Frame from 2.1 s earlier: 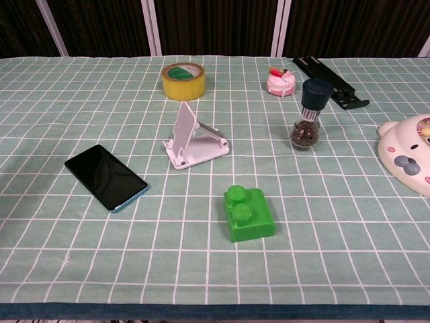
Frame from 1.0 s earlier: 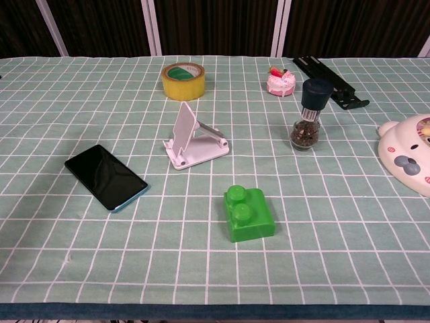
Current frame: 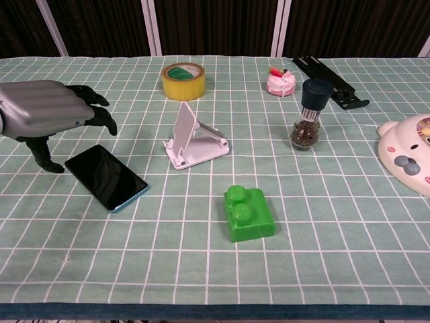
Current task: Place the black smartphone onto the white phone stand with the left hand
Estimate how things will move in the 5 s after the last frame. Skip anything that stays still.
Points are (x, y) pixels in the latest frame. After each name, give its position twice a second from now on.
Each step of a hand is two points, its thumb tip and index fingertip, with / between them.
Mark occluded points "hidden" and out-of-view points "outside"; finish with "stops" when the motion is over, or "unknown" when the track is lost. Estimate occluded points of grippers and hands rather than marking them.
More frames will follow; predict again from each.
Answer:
black smartphone: (107, 178) (107, 178) (107, 178) (103, 182) (105, 172) (132, 131) (161, 101) (175, 95) (178, 95) (177, 102) (176, 105)
left robot hand: (62, 170)/(114, 134) (77, 188)/(126, 151) (84, 195)/(127, 161) (84, 197)/(121, 167) (88, 188)/(124, 159) (117, 153)/(141, 115) (155, 126)/(163, 86) (178, 115)/(174, 82) (184, 112)/(175, 83) (183, 117)/(175, 89) (183, 119)/(174, 94)

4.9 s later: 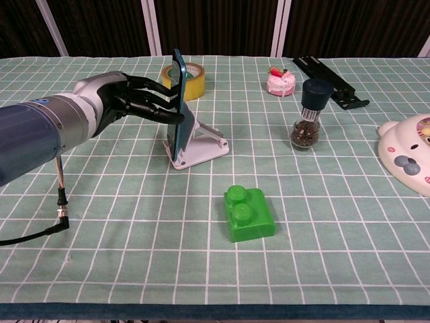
black smartphone: (177, 105) (176, 106) (177, 107) (179, 108) (180, 110) (182, 111) stops
left robot hand: (183, 119)/(175, 94) (183, 120)/(174, 94) (184, 121)/(176, 95) (185, 122)/(177, 96) (186, 124)/(178, 98) (187, 127)/(181, 99) (187, 126)/(181, 99) (185, 122)/(178, 98) (182, 124)/(176, 98) (171, 121)/(158, 80) (114, 115)/(103, 65)

